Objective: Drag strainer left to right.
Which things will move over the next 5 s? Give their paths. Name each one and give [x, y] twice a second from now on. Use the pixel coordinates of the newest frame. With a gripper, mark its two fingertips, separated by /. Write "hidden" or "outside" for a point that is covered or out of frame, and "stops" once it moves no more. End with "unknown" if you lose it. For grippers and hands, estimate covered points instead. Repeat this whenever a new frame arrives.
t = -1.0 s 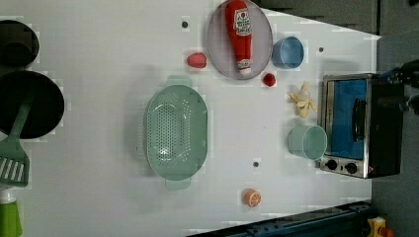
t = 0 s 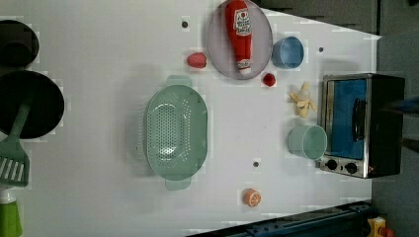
green oval strainer: [175, 132] [175, 132] [175, 132] [175, 132] [175, 132] [182, 130] [199, 128] [225, 132] [244, 124] [264, 123] [275, 124]
black robot gripper: [383, 107]/[395, 142] [287, 111]/[299, 147] [196, 115]/[209, 150] [178, 116]/[186, 149] [178, 124]/[183, 155] [185, 116]/[190, 147] [204, 112]/[206, 142] [226, 116]/[229, 145] [247, 109]/[248, 137] [267, 109]/[267, 136] [277, 109]/[279, 136]

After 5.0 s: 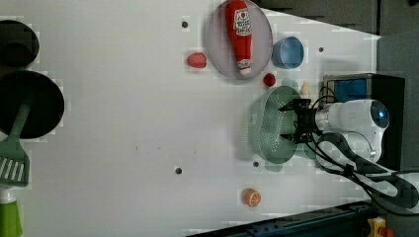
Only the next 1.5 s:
black robot gripper: [278, 109]/[280, 136] [289, 107]/[292, 134] [326, 100]/[334, 129] [400, 94]/[401, 128]

